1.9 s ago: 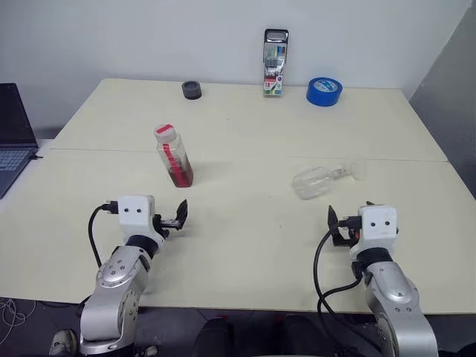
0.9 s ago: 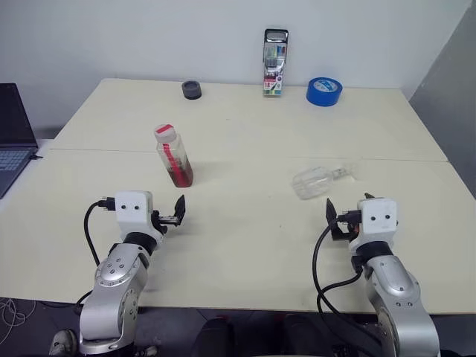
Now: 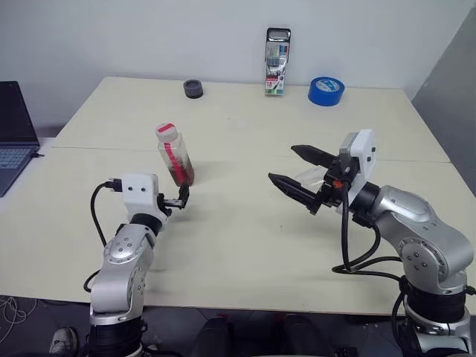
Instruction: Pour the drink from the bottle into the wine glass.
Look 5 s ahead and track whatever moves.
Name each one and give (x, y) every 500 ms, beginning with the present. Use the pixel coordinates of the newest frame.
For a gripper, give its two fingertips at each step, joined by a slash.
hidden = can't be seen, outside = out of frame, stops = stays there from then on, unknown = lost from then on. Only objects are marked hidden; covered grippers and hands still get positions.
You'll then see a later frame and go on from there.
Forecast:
clear drink bottle with red stripe: (175, 158) (175, 158) (175, 158) (175, 158) (176, 157) (184, 156) (257, 174) (265, 177) (266, 175) (264, 176) (272, 176)
white bottle cap with red stripe: (165, 132) (165, 132) (165, 132) (165, 132) (167, 132) (181, 130) (259, 142) (268, 146) (269, 145) (265, 143) (275, 142)
left gripper: (147, 180)/(187, 182) (151, 164)/(190, 166) (152, 150)/(192, 150) (152, 145)/(192, 145) (155, 141)/(188, 141) (170, 139)/(195, 141) (258, 151)/(274, 166) (266, 155)/(280, 173) (268, 153)/(283, 171) (270, 155)/(281, 177) (277, 155)/(290, 176)
right gripper: (268, 174)/(291, 147) (266, 174)/(289, 147) (264, 173)/(288, 144) (264, 171)/(288, 143) (264, 170)/(289, 141) (266, 164)/(291, 135) (244, 132)/(273, 106) (245, 151)/(273, 125) (251, 146)/(267, 130) (247, 150)/(256, 127) (249, 139)/(272, 113)

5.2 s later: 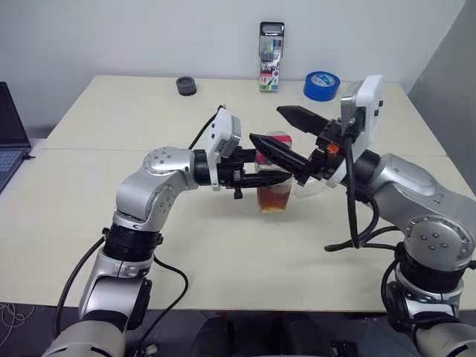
clear drink bottle with red stripe: (274, 176) (276, 175) (276, 176) (275, 176) (275, 172) (277, 170) (277, 168) (274, 167) stops
right gripper: (249, 135)/(277, 109) (255, 141)/(274, 122) (257, 148)/(269, 130) (256, 153)/(266, 131) (256, 150)/(280, 124) (266, 139)/(281, 125) (268, 138)/(279, 122) (275, 145)/(287, 118) (277, 149)/(293, 117) (271, 147)/(285, 121) (265, 147)/(275, 124)

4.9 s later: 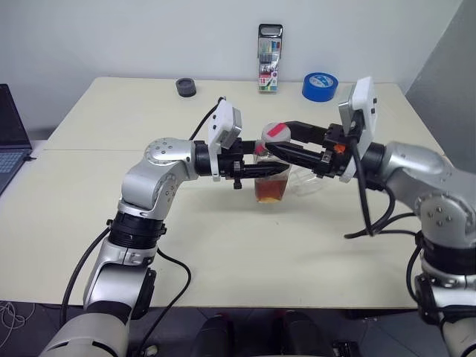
white bottle cap with red stripe: (276, 134) (274, 137) (274, 138) (274, 139) (273, 140) (275, 138) (277, 137) (277, 138) (277, 138) (280, 134) (305, 163)
right gripper: (265, 145)/(278, 124) (263, 147)/(274, 125) (261, 147)/(274, 126) (263, 148)/(275, 124) (273, 154)/(279, 120) (270, 151)/(284, 118) (261, 144)/(283, 113) (273, 151)/(294, 119) (257, 147)/(272, 125) (262, 142)/(275, 122) (289, 166)/(304, 153)

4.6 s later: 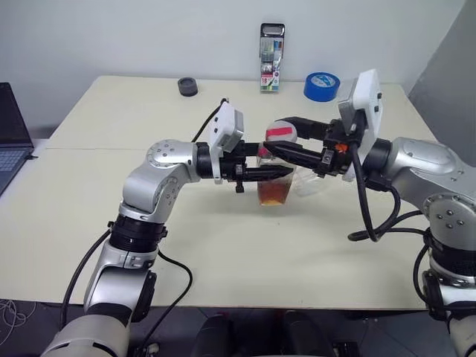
clear drink bottle with red stripe: (276, 167) (275, 169) (274, 170) (273, 168) (252, 156) (181, 131) (166, 146) stops
white bottle cap with red stripe: (281, 133) (311, 170) (335, 201) (335, 206) stops
left gripper: (281, 148)/(294, 170) (279, 149)/(292, 171) (278, 150)/(291, 172) (277, 149)/(289, 171) (252, 139)/(268, 154) (168, 117)/(193, 118) (150, 132)/(177, 133) (146, 140)/(182, 141) (147, 163)/(186, 165) (151, 193)/(190, 198) (214, 179)/(238, 202)
right gripper: (263, 143)/(276, 120) (296, 172)/(311, 161) (324, 197)/(341, 194) (321, 197)/(341, 190) (294, 177)/(320, 150) (272, 152)/(294, 119) (269, 157)/(290, 125) (269, 158)/(291, 126) (272, 165)/(294, 135) (277, 180)/(301, 154) (330, 188)/(346, 159)

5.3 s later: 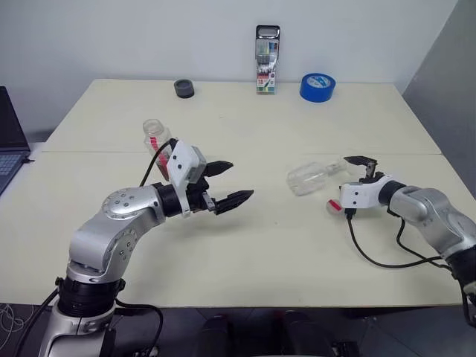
clear wine glass: (322, 178) (318, 175) (317, 175) (279, 152) (244, 136) (250, 145) (251, 148) (252, 148) stops
left gripper: (234, 164)/(254, 191) (239, 174)/(260, 201) (239, 178)/(258, 205) (209, 198)/(233, 219) (179, 213)/(208, 229) (175, 212)/(203, 229) (181, 204)/(209, 222) (167, 182)/(200, 195) (138, 184)/(177, 184) (120, 173)/(162, 170) (132, 159)/(172, 161)
right gripper: (341, 188)/(344, 158) (326, 177)/(327, 146) (325, 169)/(325, 159) (281, 158)/(285, 153) (241, 152)/(248, 150) (245, 160)/(253, 158) (237, 172)/(261, 161) (252, 181)/(275, 167) (269, 209)/(286, 179) (262, 205)/(279, 175) (264, 203)/(282, 171)

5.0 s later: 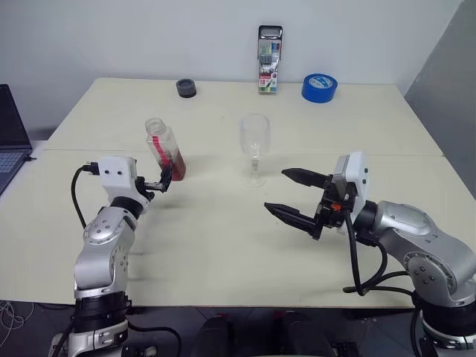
clear drink bottle with red stripe: (165, 150) (165, 150) (165, 150) (163, 150) (166, 142) (192, 119) (208, 104) (212, 99) (216, 93) stops
left gripper: (132, 159)/(172, 161) (141, 156)/(177, 161) (148, 152)/(180, 159) (151, 150)/(177, 156) (157, 139)/(178, 146) (177, 110)/(192, 125) (191, 90)/(202, 110) (201, 83)/(206, 104) (210, 76)/(210, 99) (213, 73)/(211, 96) (213, 72)/(210, 95)
right gripper: (264, 203)/(282, 171) (265, 199)/(284, 168) (266, 196)/(285, 166) (266, 195)/(286, 165) (271, 188)/(292, 159) (279, 175)/(304, 148) (283, 167)/(312, 141) (283, 167)/(312, 142) (283, 168)/(312, 143) stops

